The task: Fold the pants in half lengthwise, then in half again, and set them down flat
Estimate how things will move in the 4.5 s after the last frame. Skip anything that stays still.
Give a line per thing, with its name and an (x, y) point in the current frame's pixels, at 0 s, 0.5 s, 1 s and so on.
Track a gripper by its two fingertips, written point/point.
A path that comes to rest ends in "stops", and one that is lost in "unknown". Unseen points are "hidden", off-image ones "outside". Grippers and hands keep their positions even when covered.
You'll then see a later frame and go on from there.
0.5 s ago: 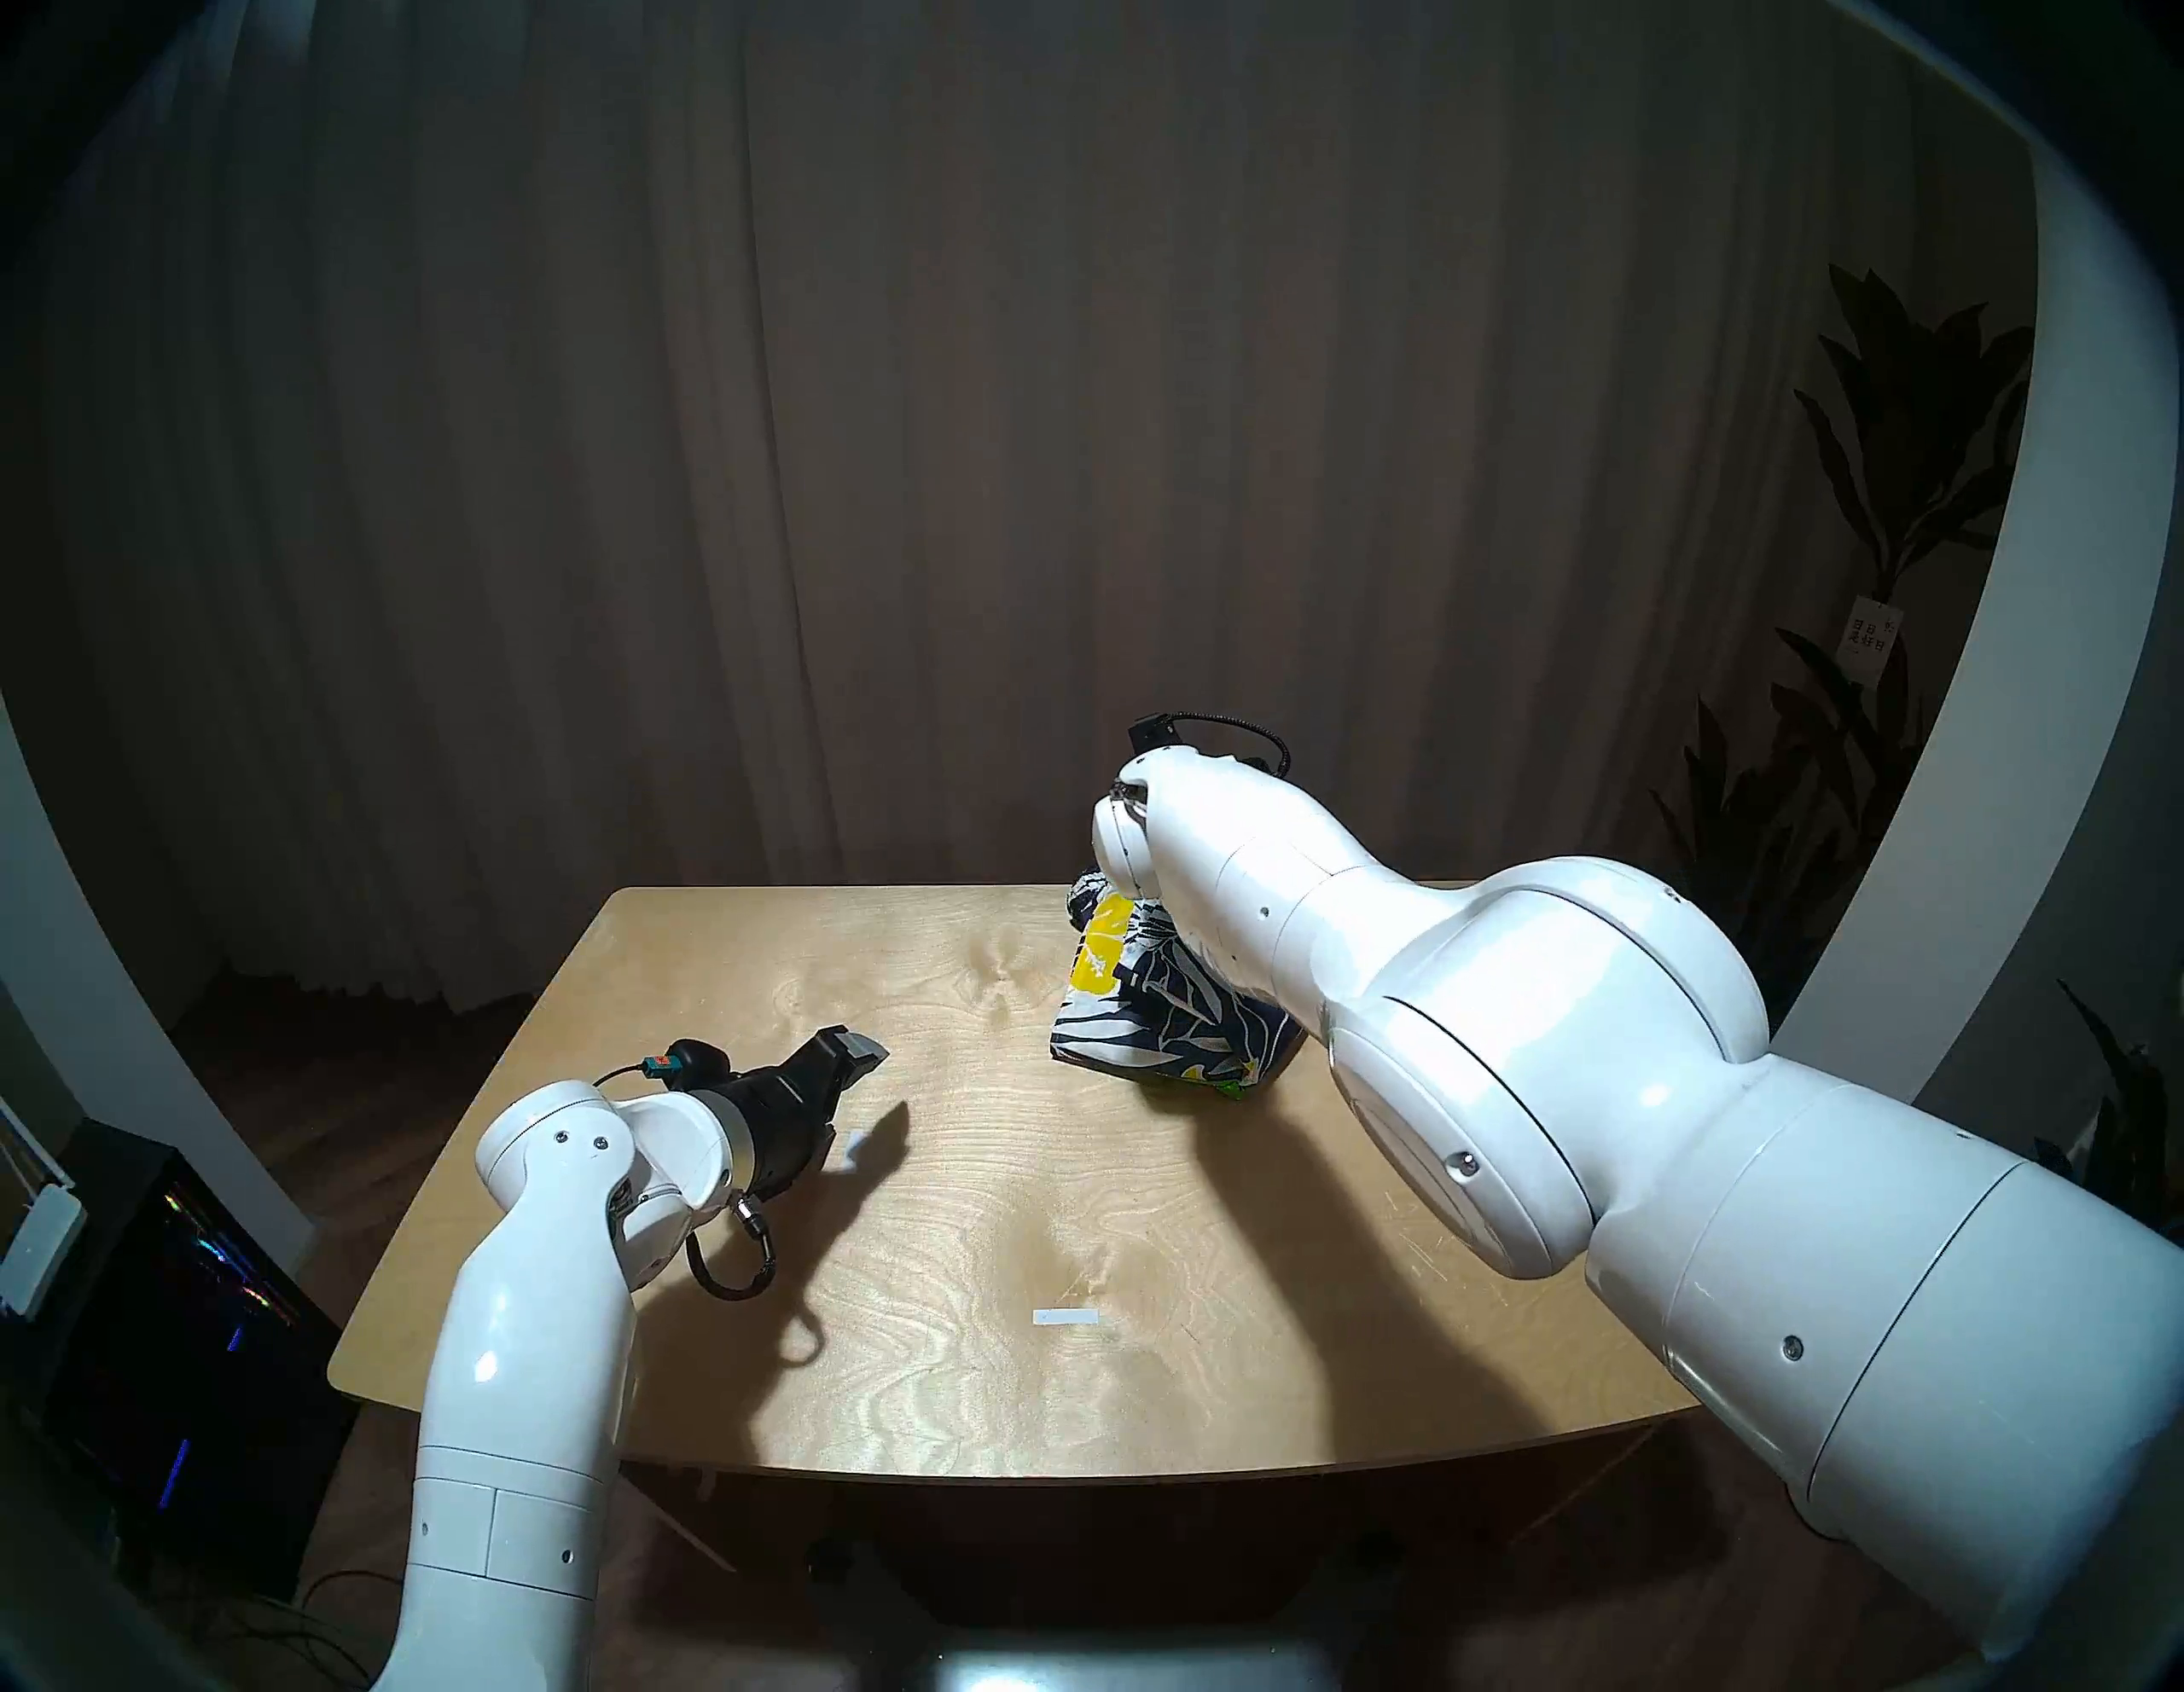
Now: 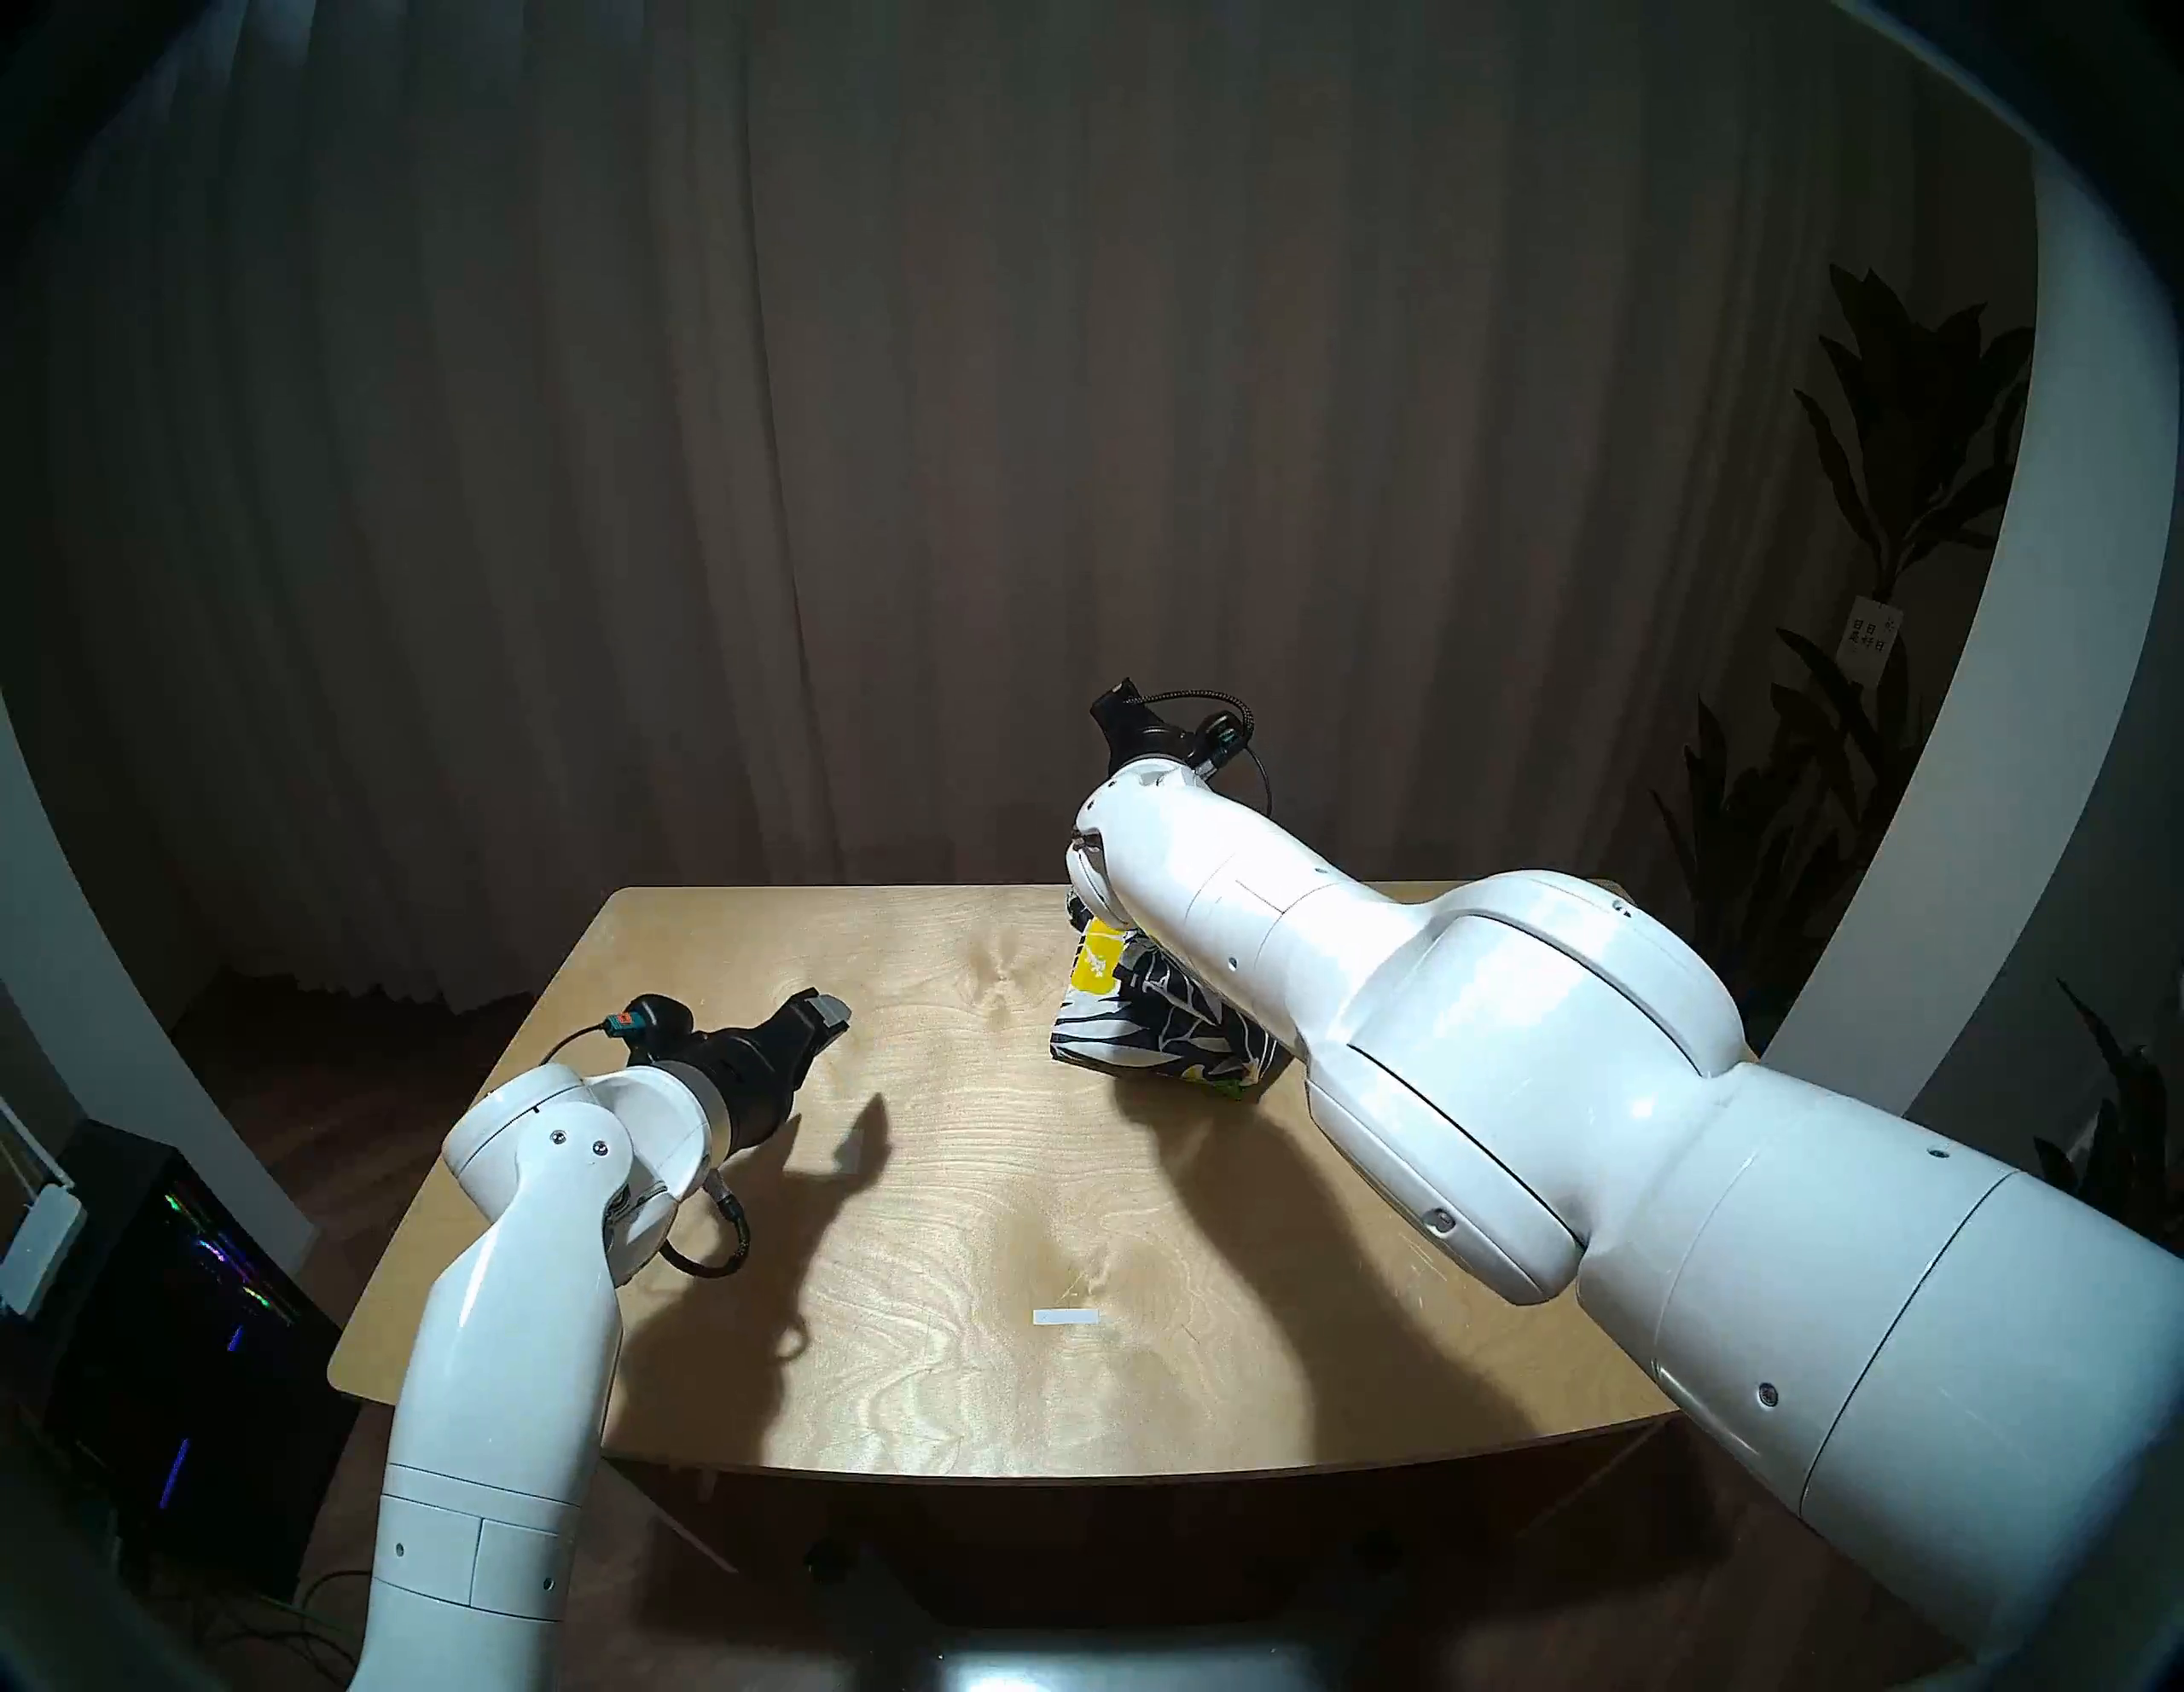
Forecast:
robot's left gripper: (788, 1080)/(849, 1018) (753, 1020)/(821, 972) (754, 982)/(835, 938) (762, 948)/(849, 911) (762, 925)/(854, 896) (754, 928)/(849, 907) (739, 925)/(836, 912) (737, 904)/(836, 897) (744, 890)/(843, 889) (756, 872)/(856, 876)
robot's right gripper: (1177, 760)/(1130, 694) (1279, 787)/(1218, 737) (1403, 782)/(1335, 744) (1461, 780)/(1388, 750) (1482, 768)/(1406, 746) (1459, 743)/(1382, 729) (1438, 766)/(1361, 762) (1429, 817)/(1354, 814) (1444, 830)/(1371, 822) (1443, 825)/(1371, 812)

